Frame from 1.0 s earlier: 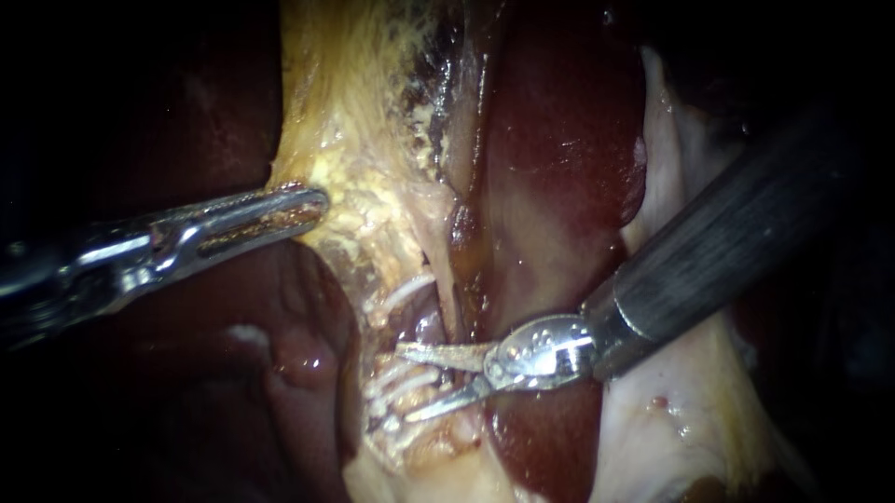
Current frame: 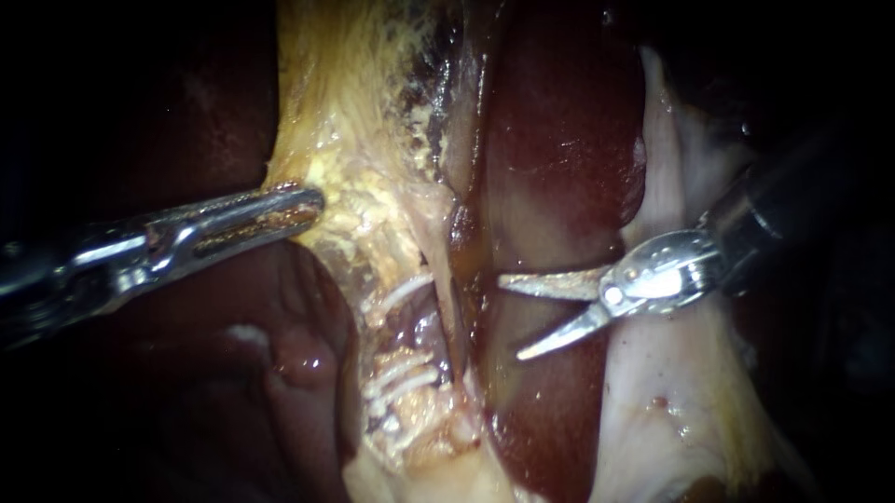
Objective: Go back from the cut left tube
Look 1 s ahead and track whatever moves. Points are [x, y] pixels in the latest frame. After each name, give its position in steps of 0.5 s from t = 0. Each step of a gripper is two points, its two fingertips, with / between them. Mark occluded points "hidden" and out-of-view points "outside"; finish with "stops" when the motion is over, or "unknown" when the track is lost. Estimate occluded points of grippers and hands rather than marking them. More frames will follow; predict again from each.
yellowish gallbladder tissue with clipped tubes: [382, 182] [401, 182] [419, 182]
left gripper: [317, 191]/[322, 204] [356, 193]/[360, 206] [391, 191]/[395, 206]
right gripper: [499, 281]/[519, 356] [516, 262]/[537, 340] [521, 254]/[542, 334]

